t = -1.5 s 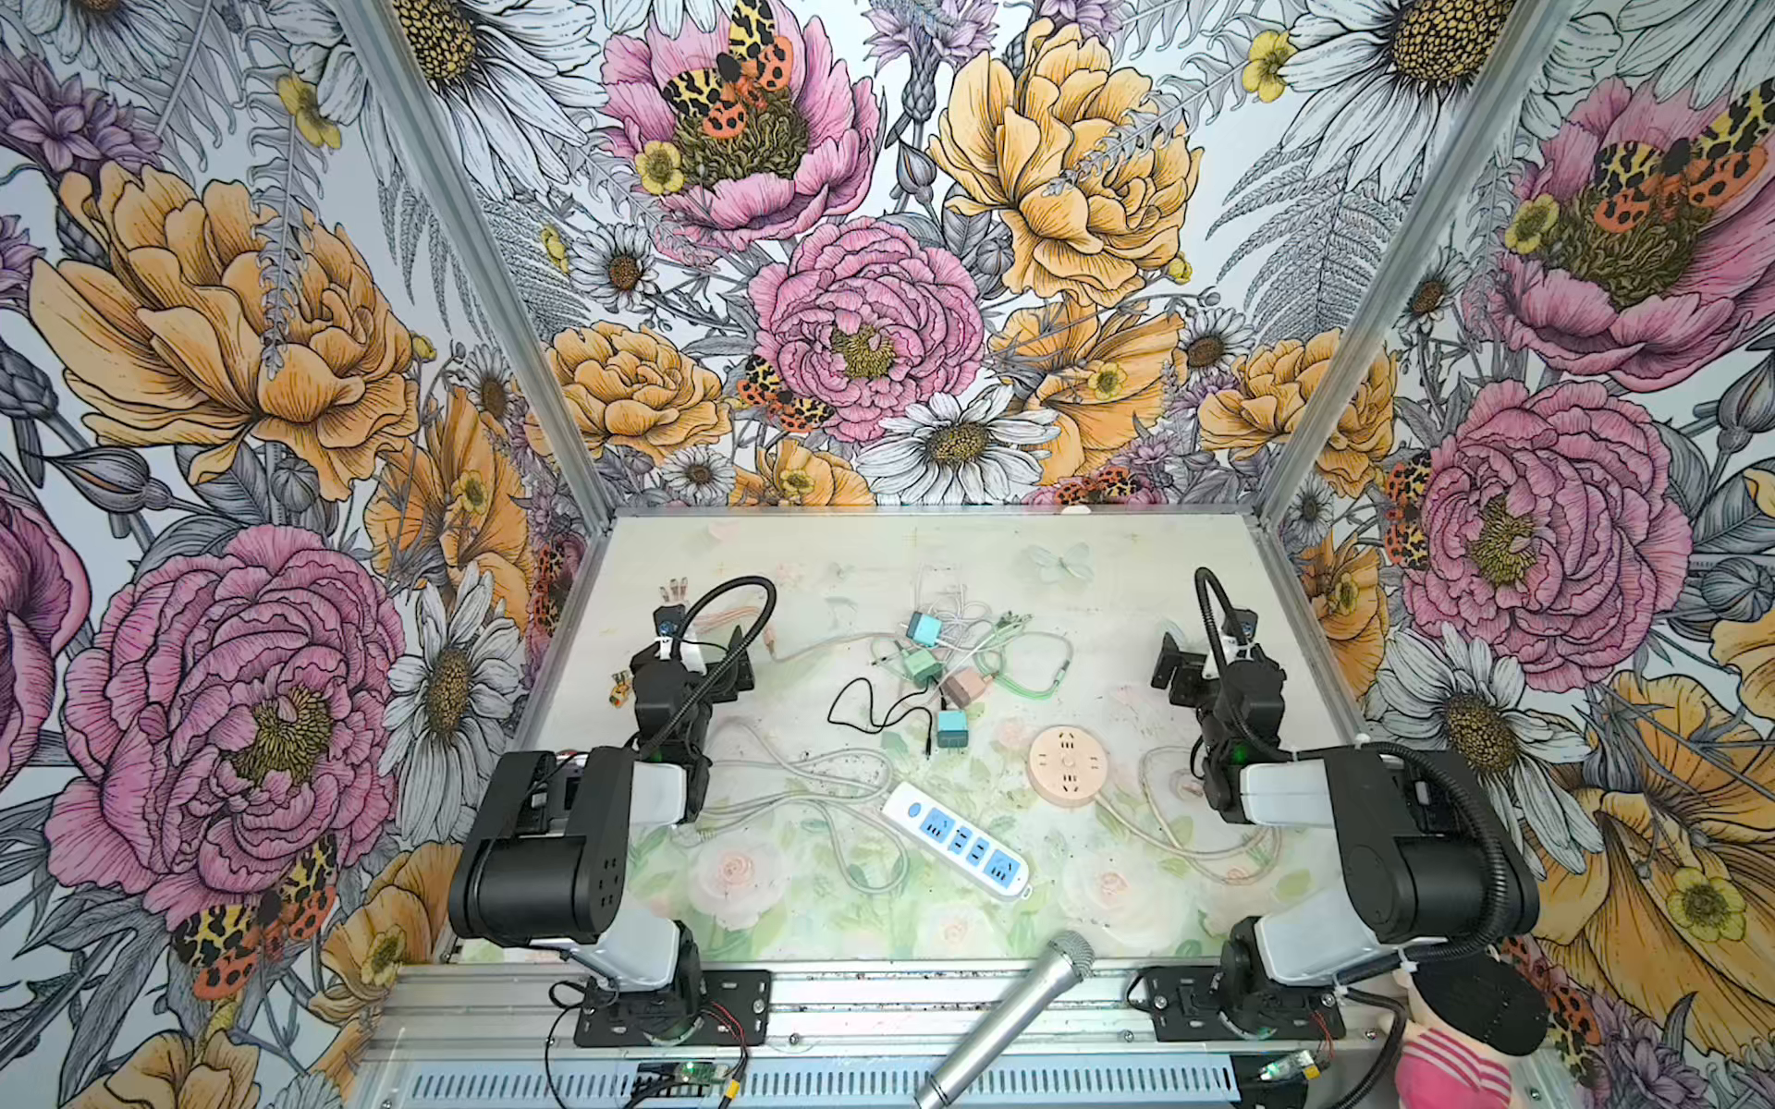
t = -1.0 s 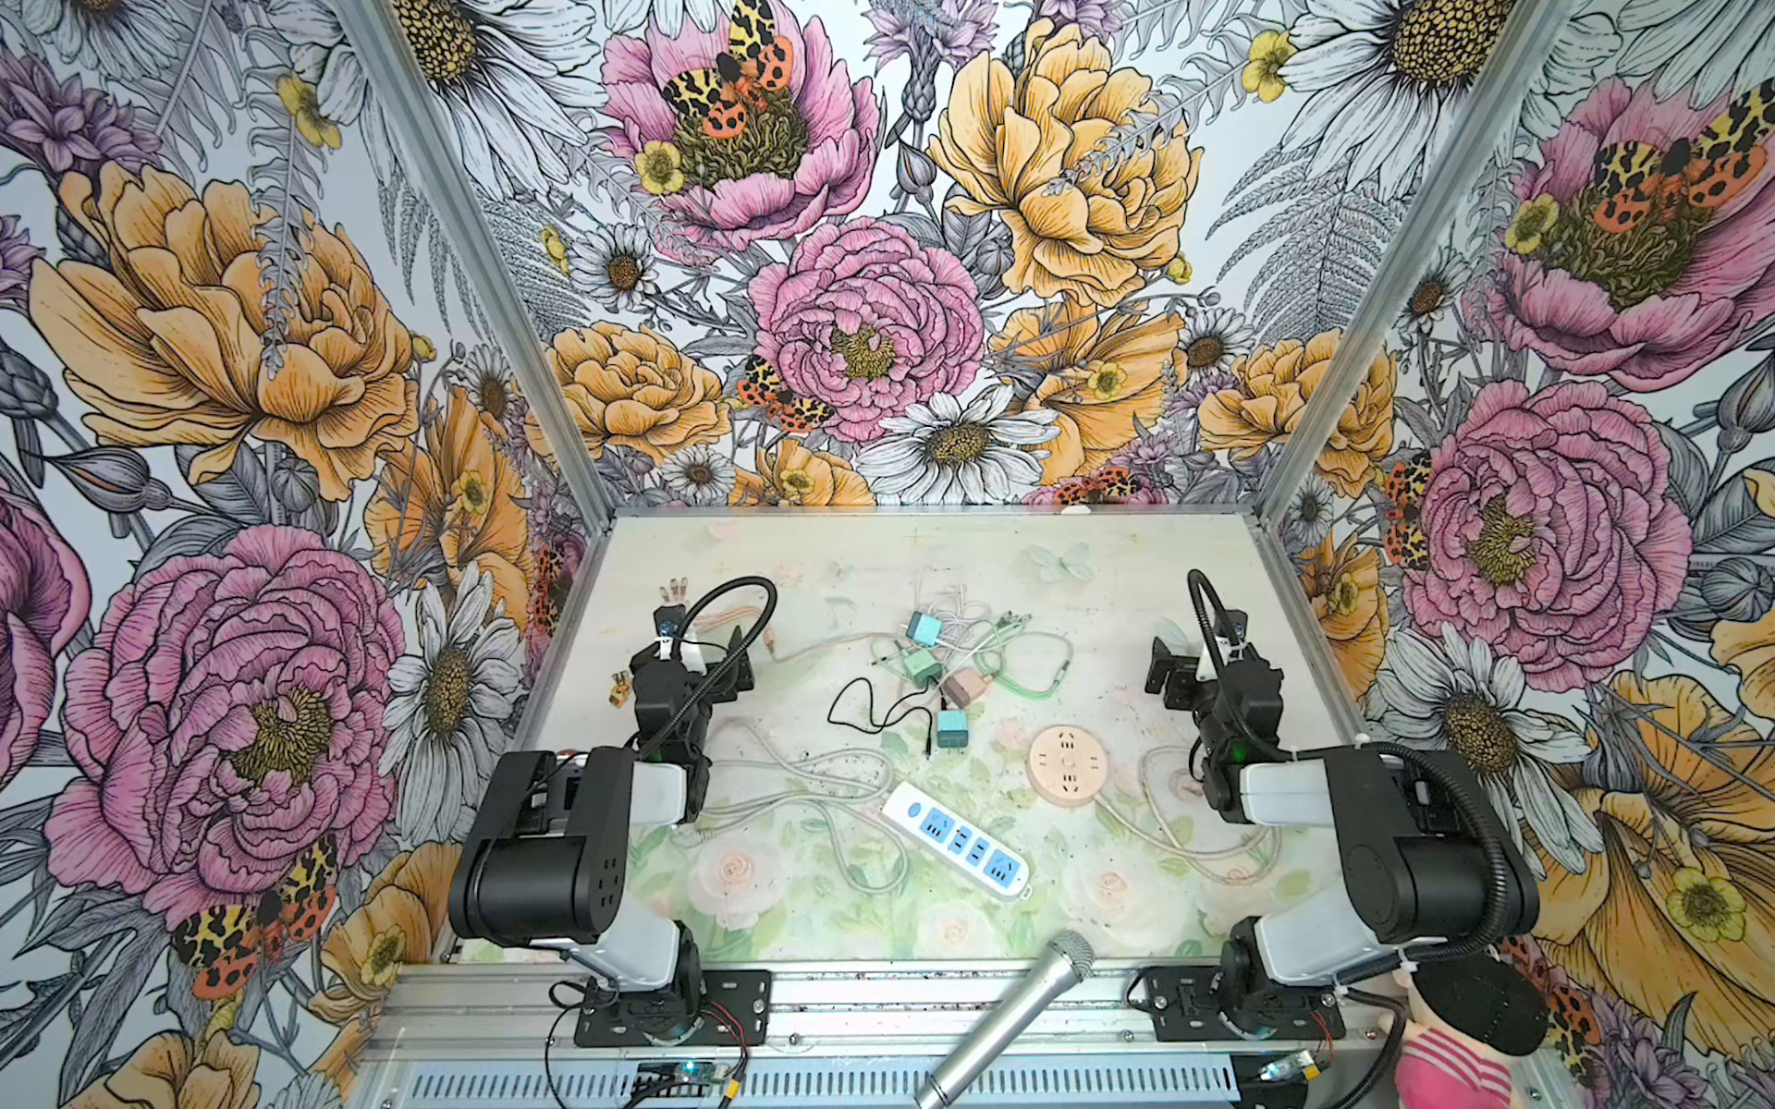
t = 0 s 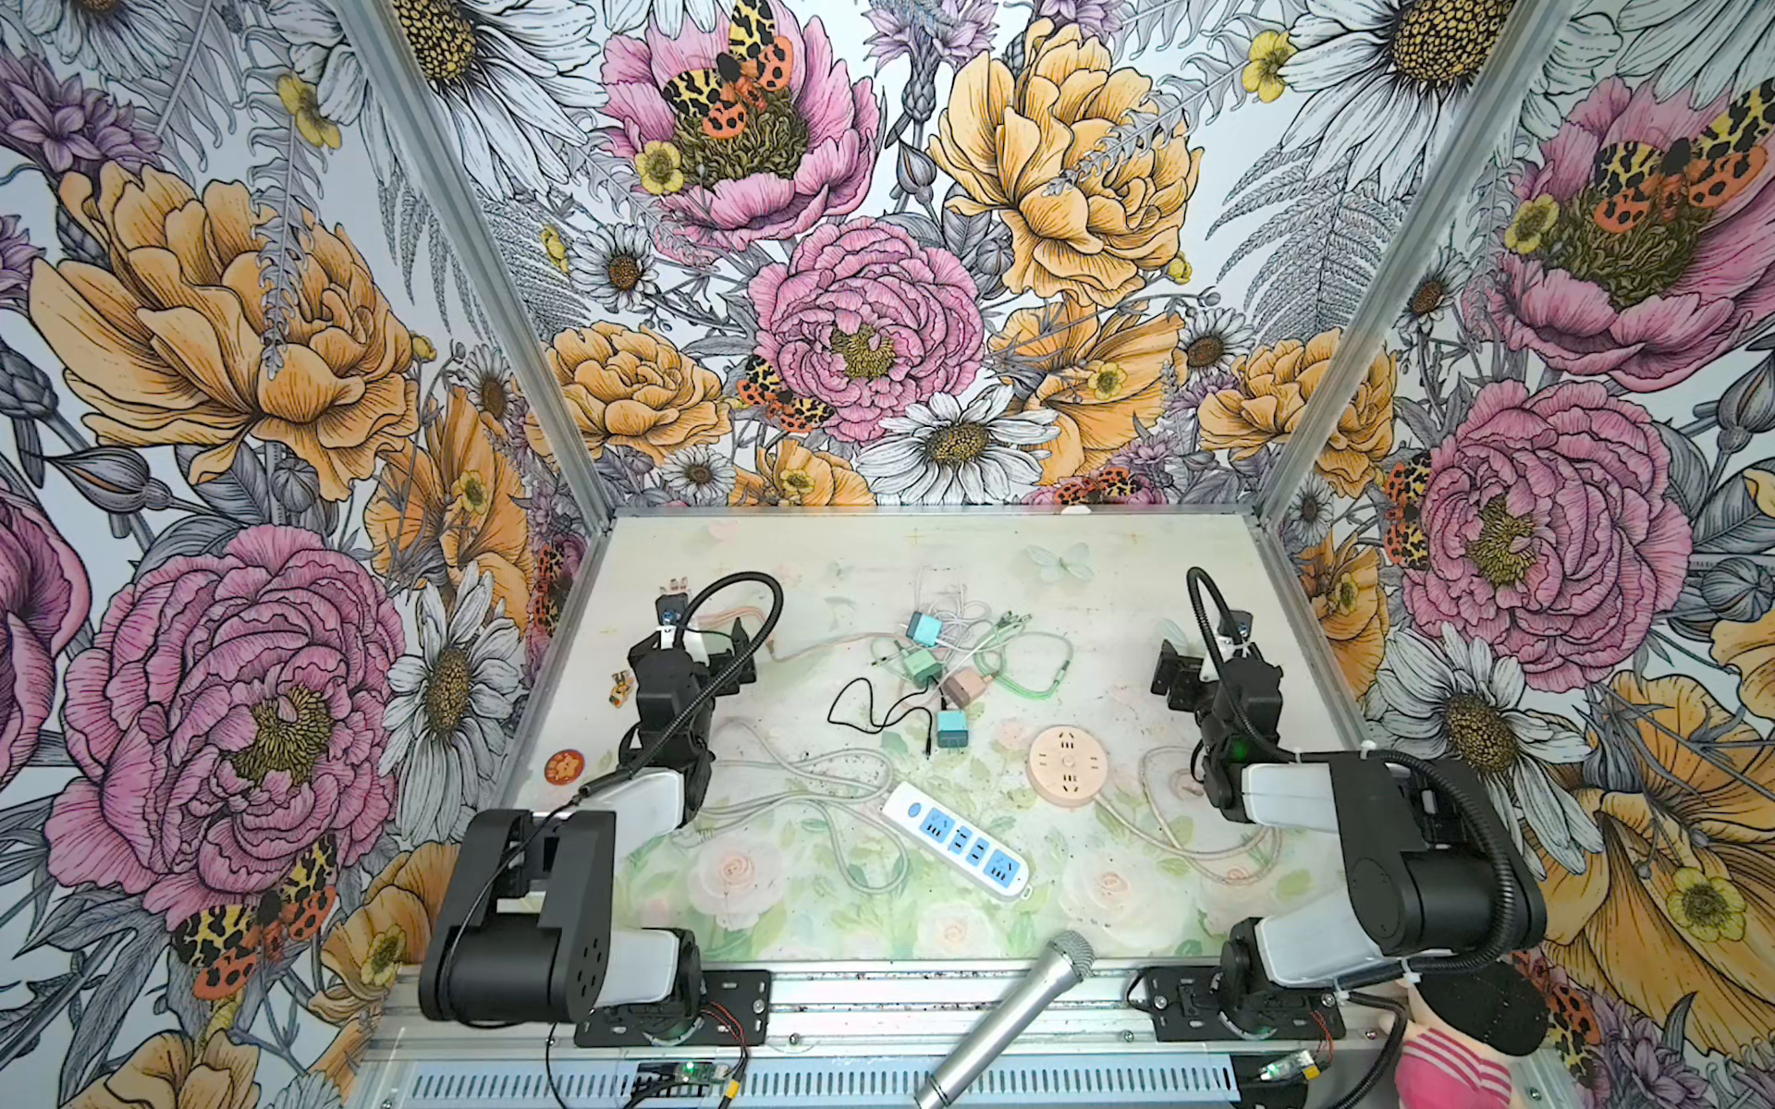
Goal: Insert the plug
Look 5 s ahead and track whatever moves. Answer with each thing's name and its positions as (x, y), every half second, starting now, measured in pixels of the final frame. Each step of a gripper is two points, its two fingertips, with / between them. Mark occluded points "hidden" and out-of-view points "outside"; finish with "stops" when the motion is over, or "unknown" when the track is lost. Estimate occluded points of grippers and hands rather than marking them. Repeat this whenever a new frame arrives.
teal charger with pale cable: (924, 629) (924, 629) (924, 629) (924, 629) (924, 629) (924, 629) (925, 625) (935, 612) (946, 630) (946, 658) (949, 660)
left gripper: (749, 660)/(727, 679) (788, 648)/(761, 662) (827, 637)/(796, 645) (845, 632)/(812, 638) (846, 632)/(813, 638) (846, 632)/(813, 638) (856, 638)/(823, 643) (875, 645)/(842, 650) (901, 644)/(873, 658) (925, 625)/(901, 648) (933, 637)/(914, 663)
right gripper: (1162, 652)/(1157, 690) (1115, 634)/(1117, 673) (1067, 617)/(1078, 656) (1015, 643)/(1035, 680) (995, 657)/(1015, 690) (1000, 650)/(1010, 675) (1012, 611)/(1018, 629) (1012, 557)/(1020, 571) (999, 531)/(1007, 545) stops

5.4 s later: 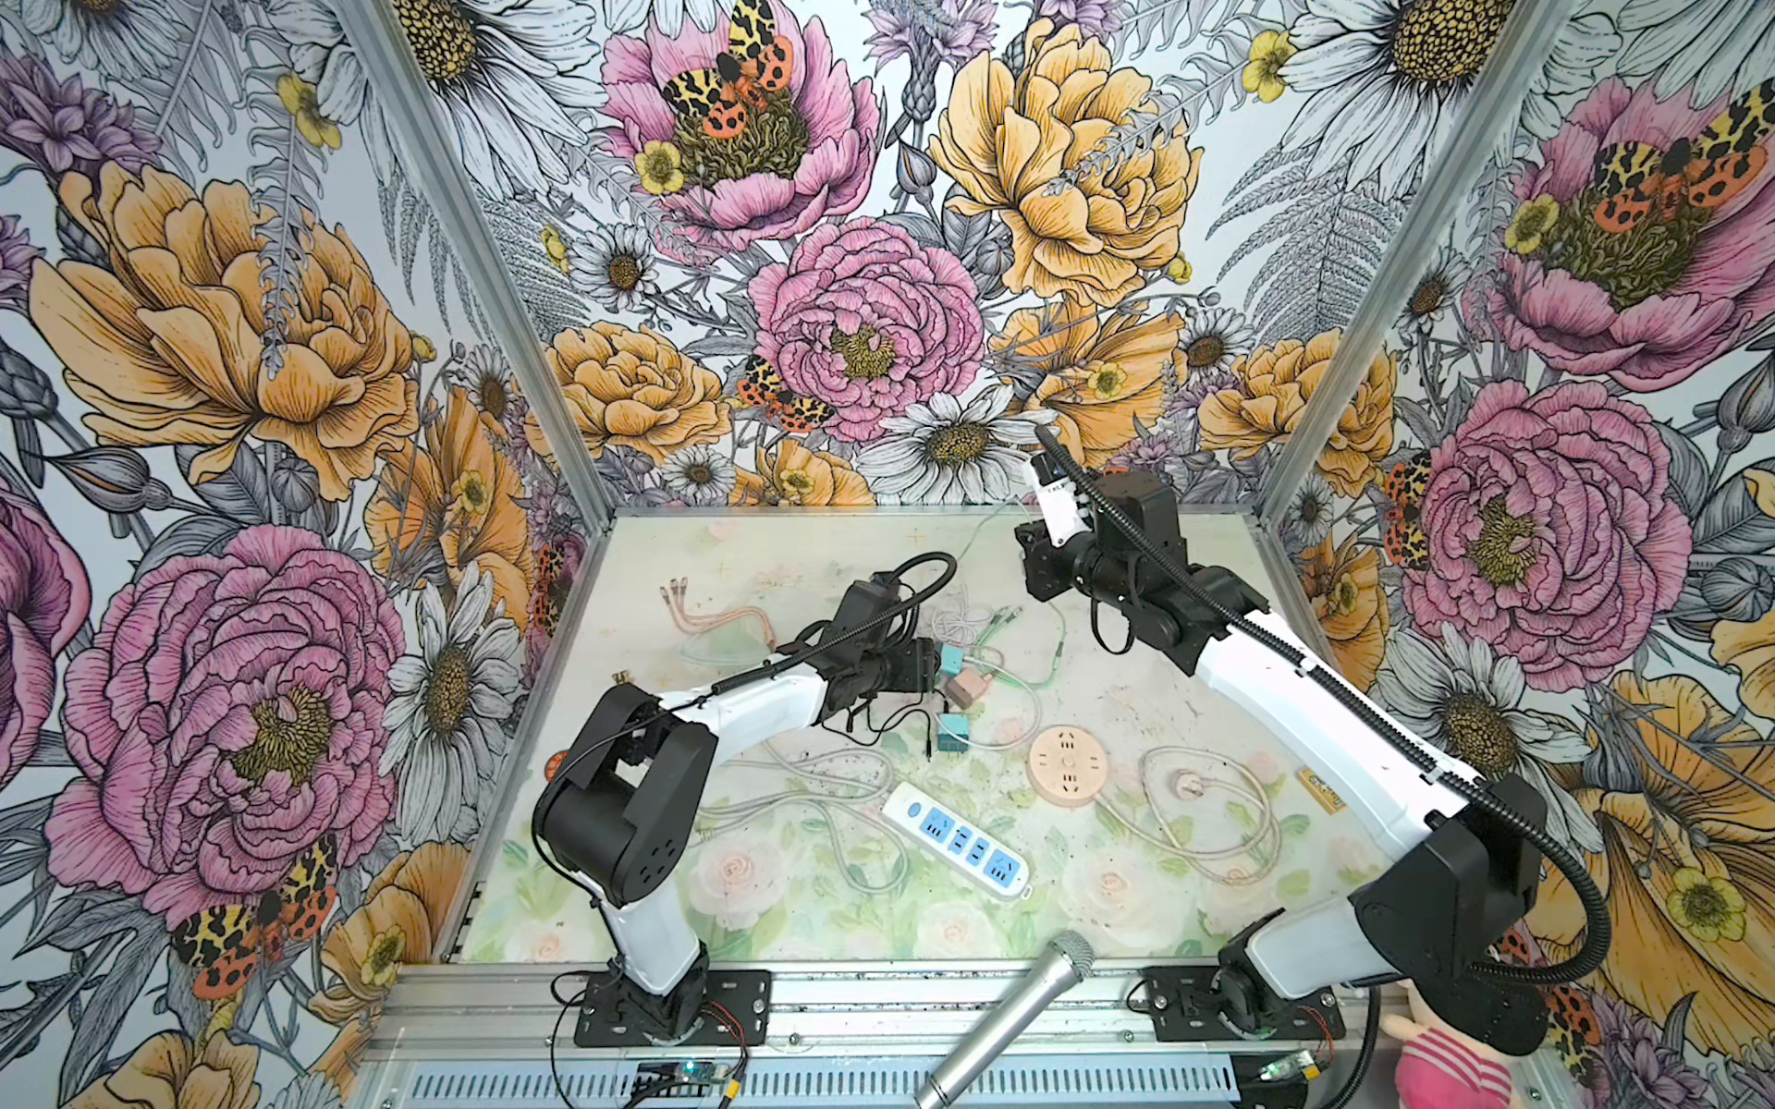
right gripper: (1018, 532)/(1026, 546) (1022, 534)/(1028, 548) (1025, 535)/(1031, 549) (1026, 542)/(1032, 556) (1028, 546)/(1033, 560) (1038, 543)/(1044, 557) (1059, 535)/(1067, 549) (1093, 529)/(1101, 543) (1096, 550)/(1104, 564) (1087, 566)/(1096, 579) (1087, 566)/(1096, 579)

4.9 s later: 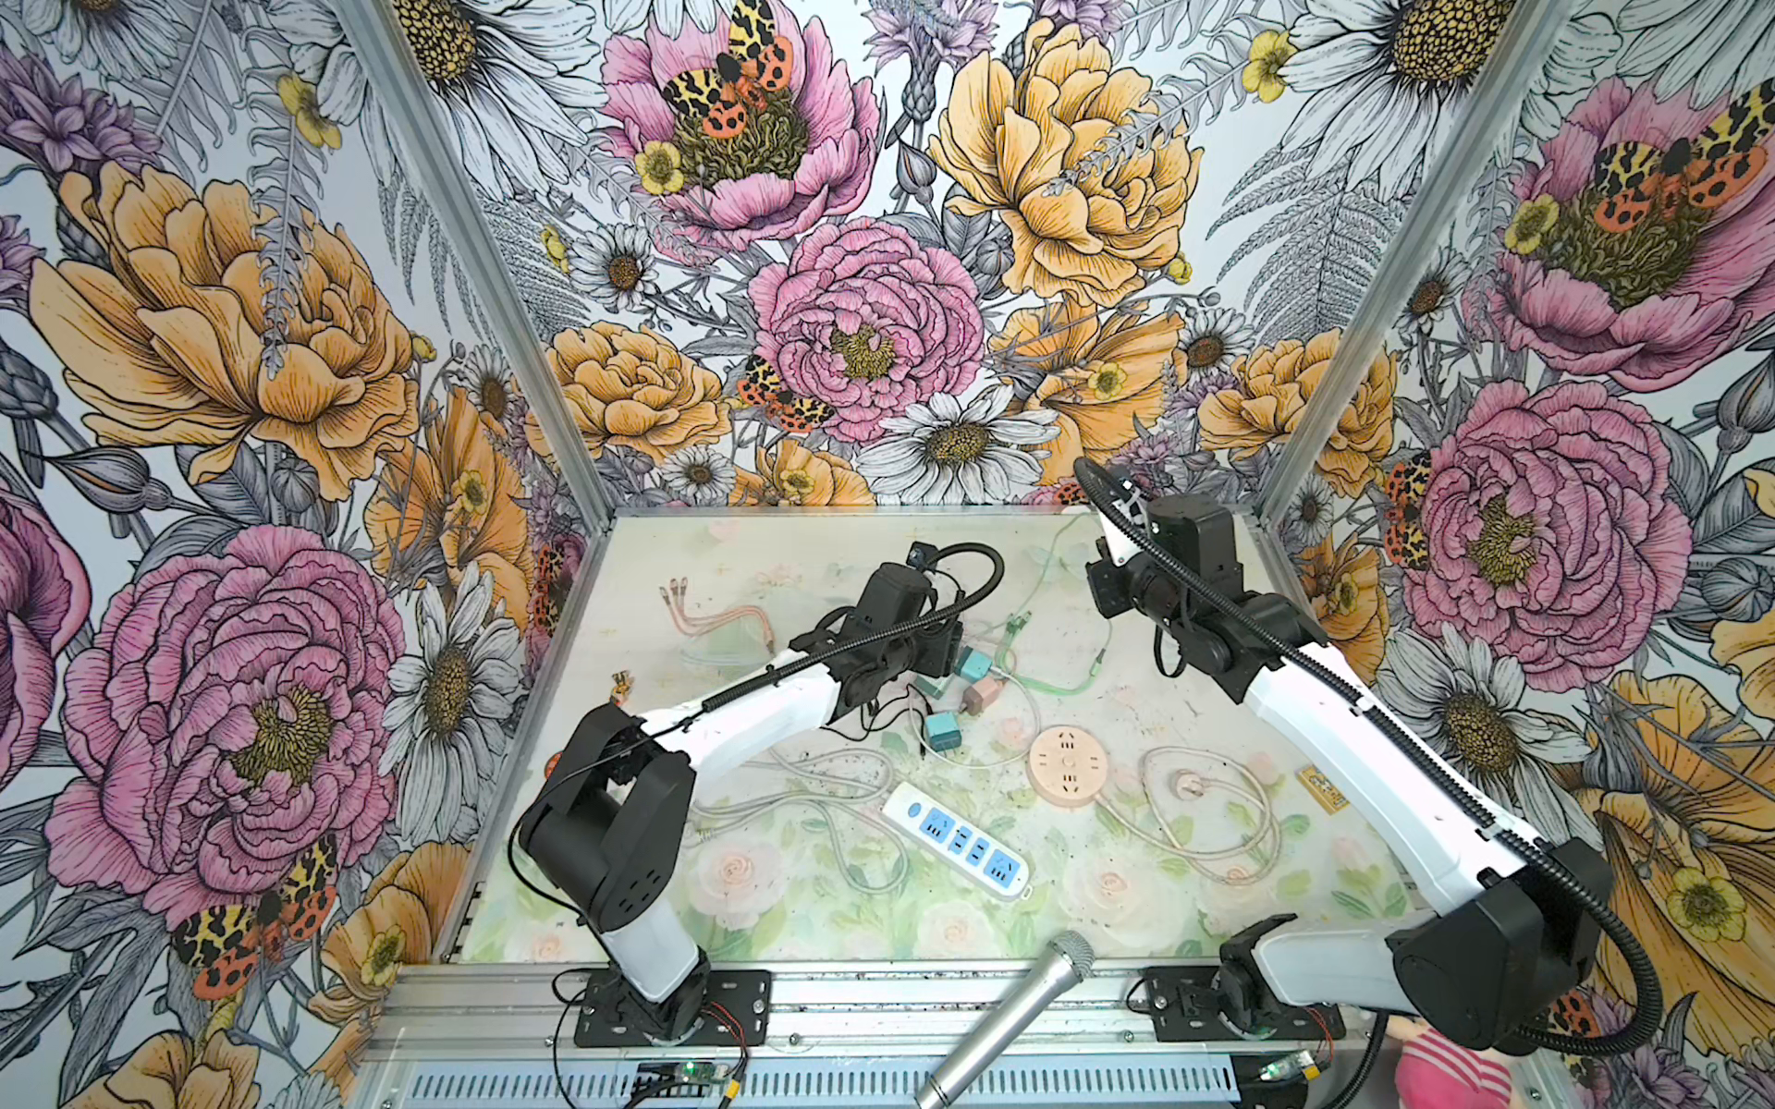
green charger plug with cable: hidden hidden hidden hidden hidden (968, 632) (977, 619) (993, 600) (1020, 611) (1039, 626) (1056, 633)
left gripper: (960, 640)/(946, 671) (963, 661)/(949, 692) (962, 668)/(949, 699) (962, 668)/(949, 696) (965, 668)/(951, 693) (971, 640)/(957, 663) (983, 619)/(969, 638) (998, 603)/(985, 620) (1027, 617)/(1012, 632) (1048, 632)/(1031, 645) (1064, 638)/(1048, 652)
right gripper: (1087, 566)/(1096, 579) (1087, 566)/(1096, 579) (1084, 566)/(1093, 579) (1082, 566)/(1090, 579) (1082, 566)/(1090, 579) (1086, 566)/(1094, 579) (1115, 523)/(1123, 537) (1156, 457)/(1164, 470) (1183, 443)/(1190, 457) (1189, 485)/(1196, 498) (1183, 538)/(1189, 567)

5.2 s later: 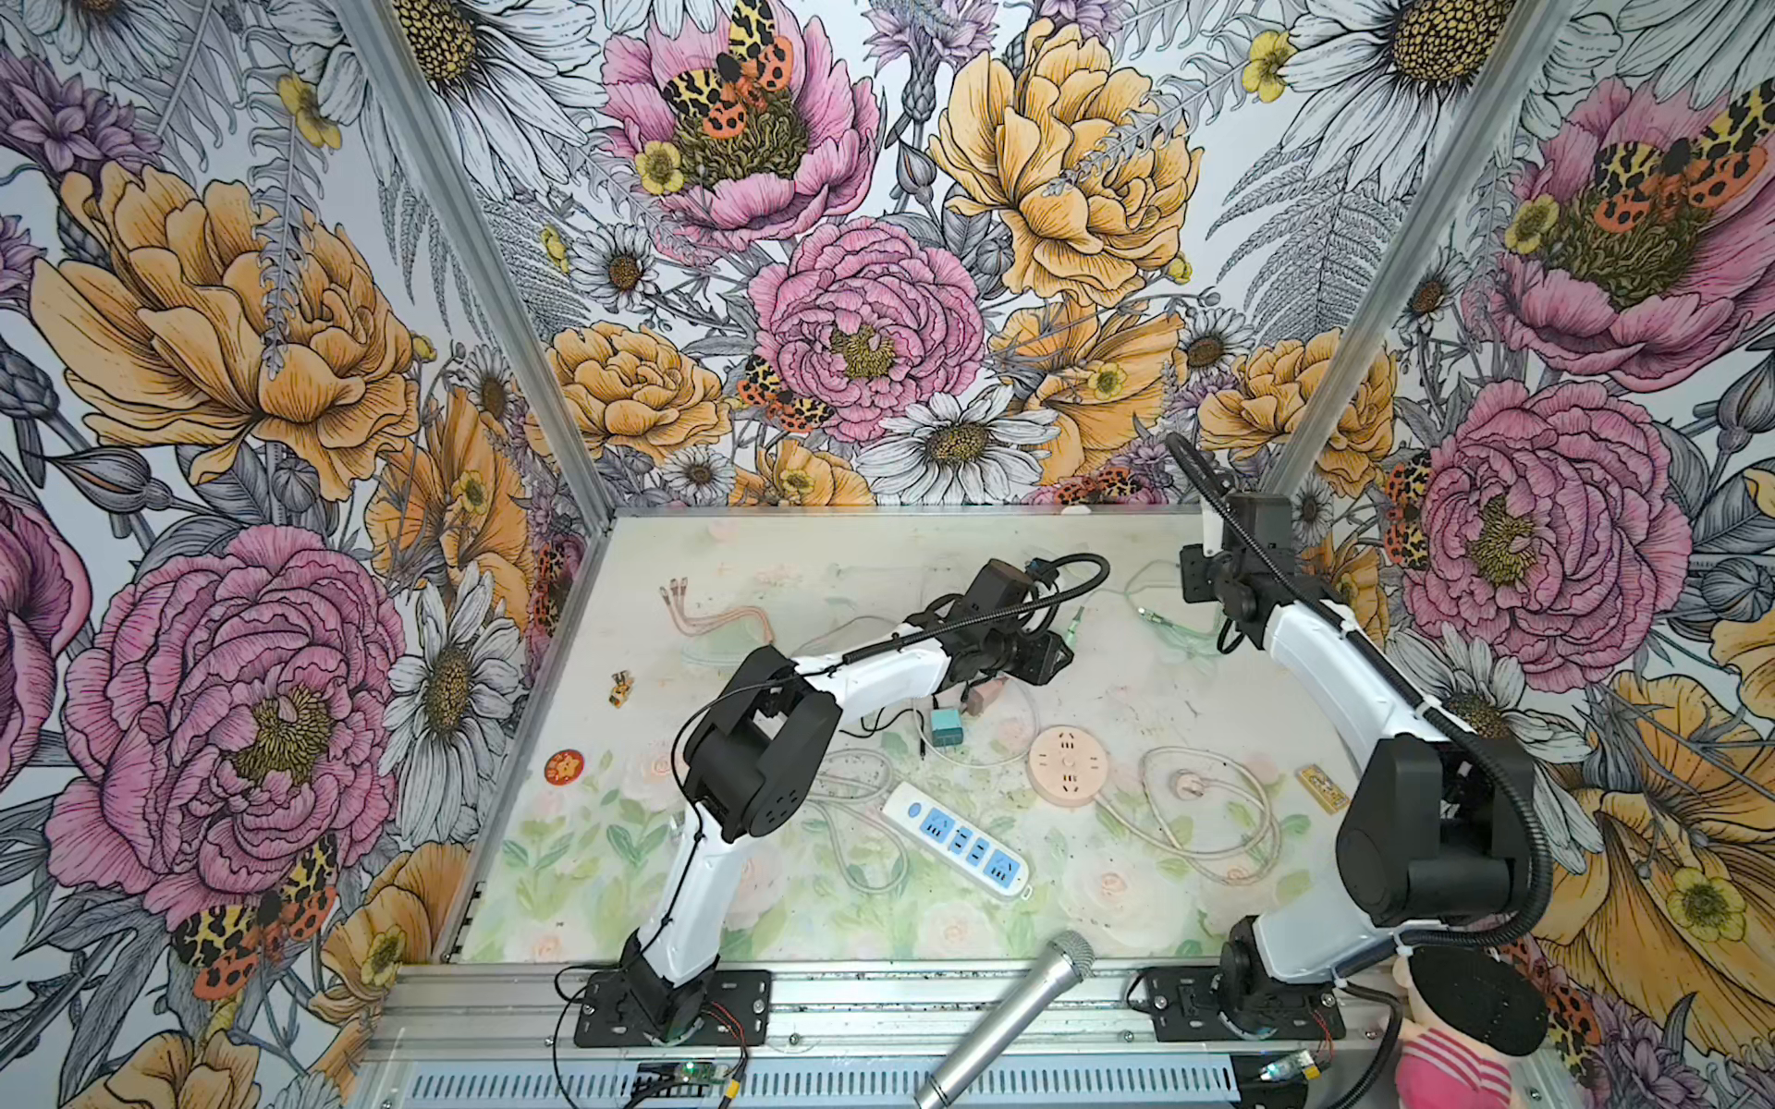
green charger plug with cable: (1065, 635) (1082, 640) (1093, 646) (1095, 652) (1100, 659) (1108, 667) (1106, 684) (1104, 724) (1106, 745) stops
left gripper: (1073, 640)/(1057, 654) (1089, 647)/(1072, 660) (1099, 653)/(1082, 664) (1100, 658)/(1084, 669) (1098, 668)/(1077, 683) (1094, 682)/(1065, 703) (1060, 697)/(1030, 725) (1048, 742)/(1020, 775) stops
right gripper: (1181, 557)/(1187, 596) (1142, 597)/(1154, 632) (1113, 626)/(1128, 657) (1100, 638)/(1113, 665) (1100, 647)/(1110, 673) (1108, 653)/(1116, 680) (1106, 669)/(1114, 699) (1102, 712)/(1110, 743) (1101, 734)/(1107, 765) stops

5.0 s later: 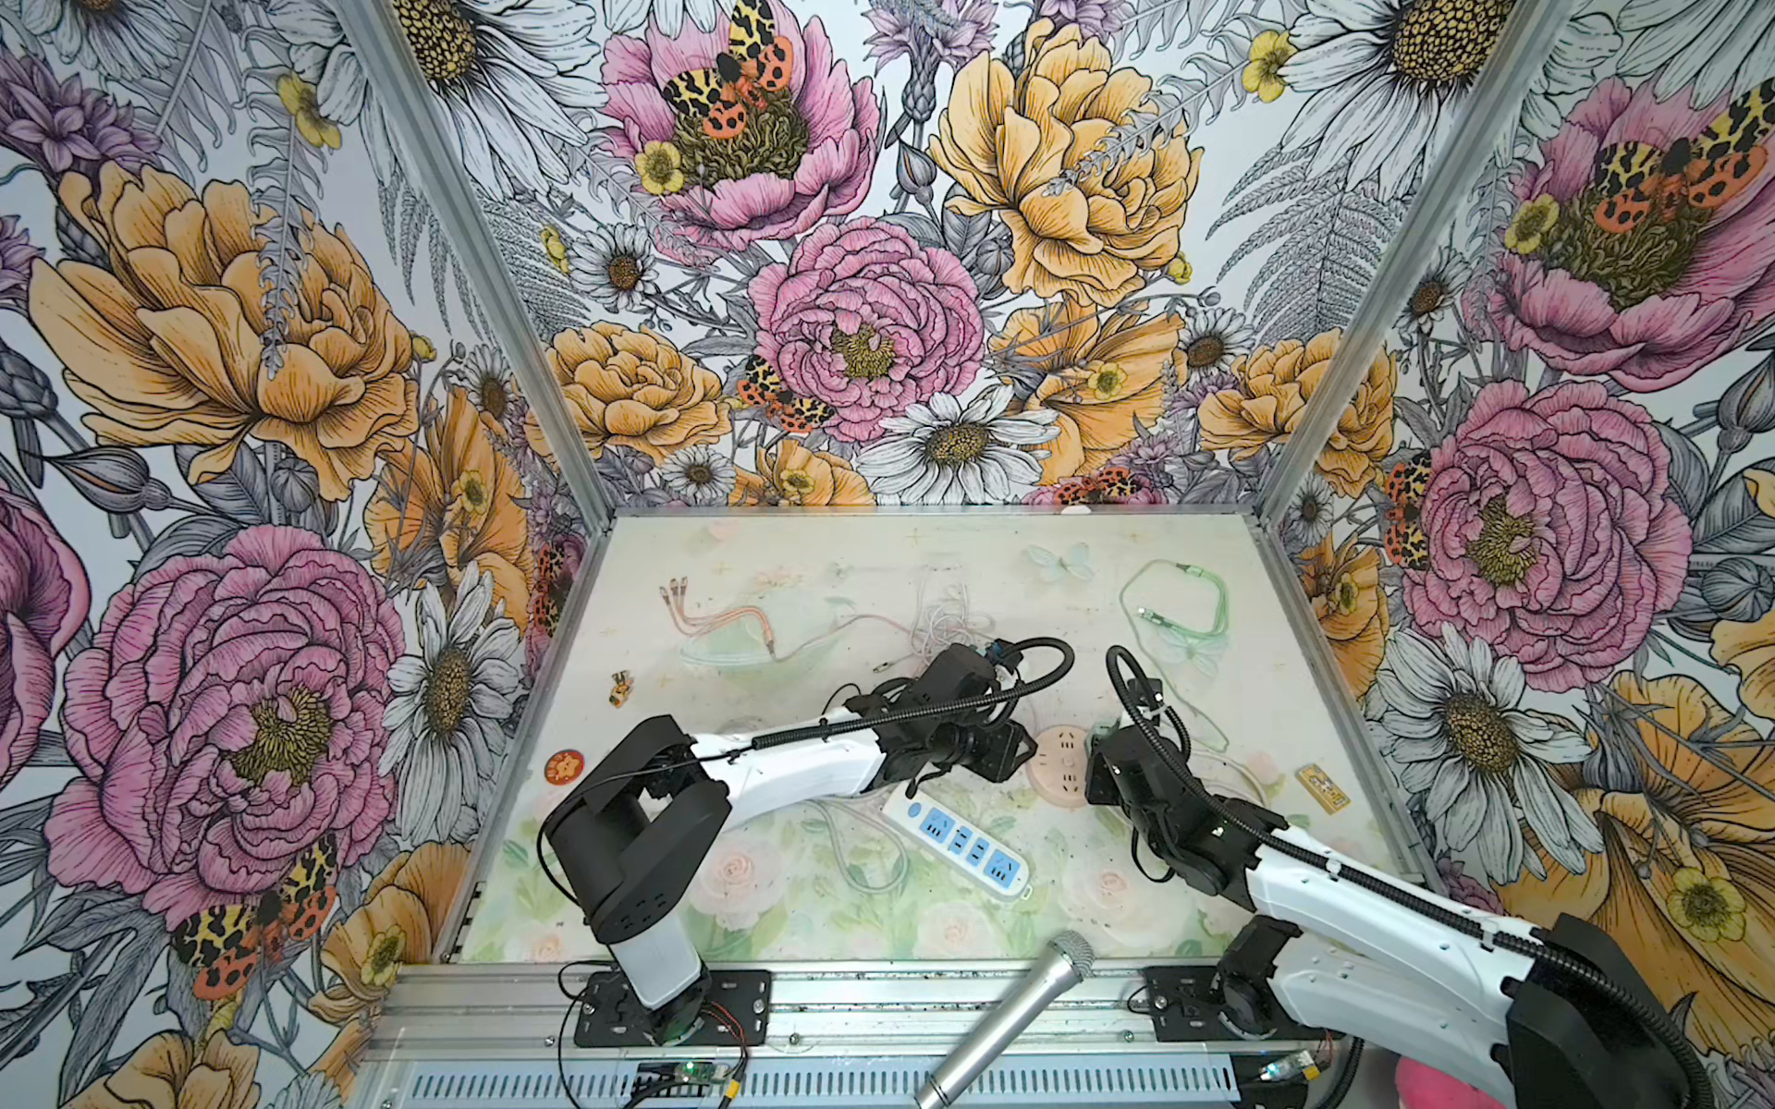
round pink power socket: (1068, 762) (1071, 765) (1068, 765) (1071, 765) (1059, 760) (1062, 760) (1065, 762) (1049, 756) (1033, 749) stops
left gripper: (1037, 743)/(1012, 774) (1037, 743)/(1012, 774) (1026, 724)/(998, 754) (1023, 724)/(996, 754) (1012, 718)/(985, 746) (1015, 724)/(990, 751) (1021, 749)/(996, 774) (1021, 744)/(996, 767) (1017, 710)/(992, 734) stops
right gripper: (1093, 740)/(1098, 771) (1096, 746)/(1101, 776) (1065, 757)/(1079, 785) (1068, 768)/(1082, 796) (1043, 768)/(1062, 793) (1046, 774)/(1065, 798) (1048, 779)/(1068, 804) (1042, 766)/(1062, 790) (1035, 756)/(1056, 778) (1028, 748)/(1051, 770) (1021, 741)/(1043, 763)

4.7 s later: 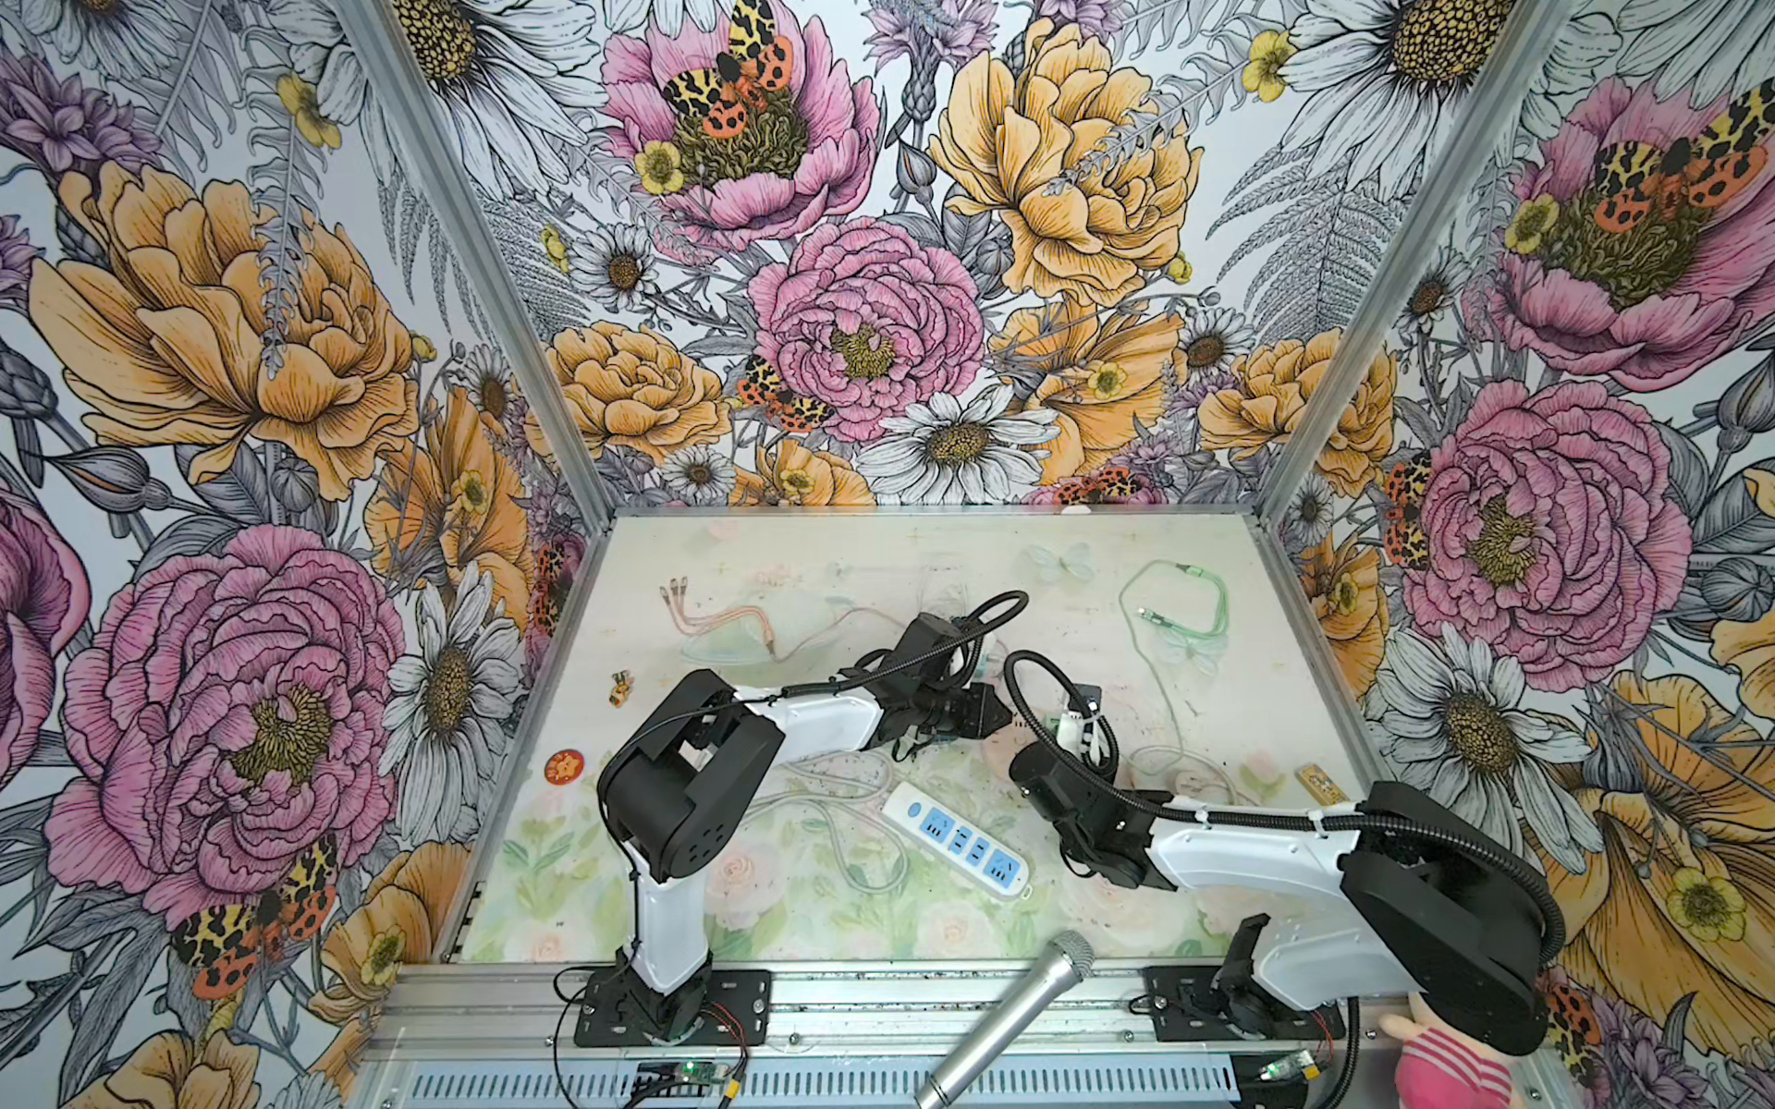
green charger plug with cable: hidden hidden hidden hidden hidden (1048, 729) (1046, 729) (1051, 731) (1073, 737) (1096, 743) (1096, 743)
round pink power socket: (1029, 743) (1026, 740) (1022, 737) (1018, 735) (1017, 737) (1016, 739) (1014, 739) (1020, 740) (1043, 745) (1065, 749) (1065, 749)
left gripper: (1015, 710)/(990, 735) (1010, 716)/(987, 741) (1006, 721)/(983, 746) (1001, 721)/(979, 746) (999, 722)/(978, 747) (996, 723)/(977, 748) (987, 710)/(970, 736) (990, 712)/(977, 742) (1013, 724)/(1001, 759) (1037, 728)/(1023, 767) (1013, 709)/(997, 748)
right gripper: (1026, 746)/(1048, 768) (1017, 738)/(1039, 760) (1008, 731)/(1031, 753) (1007, 730)/(1028, 753) (1024, 746)/(1040, 777) (1041, 762)/(1052, 800) (1082, 712)/(1094, 756) (1124, 647)/(1139, 690) (1128, 639)/(1147, 674) (1138, 629)/(1162, 654) (1161, 646)/(1183, 674)

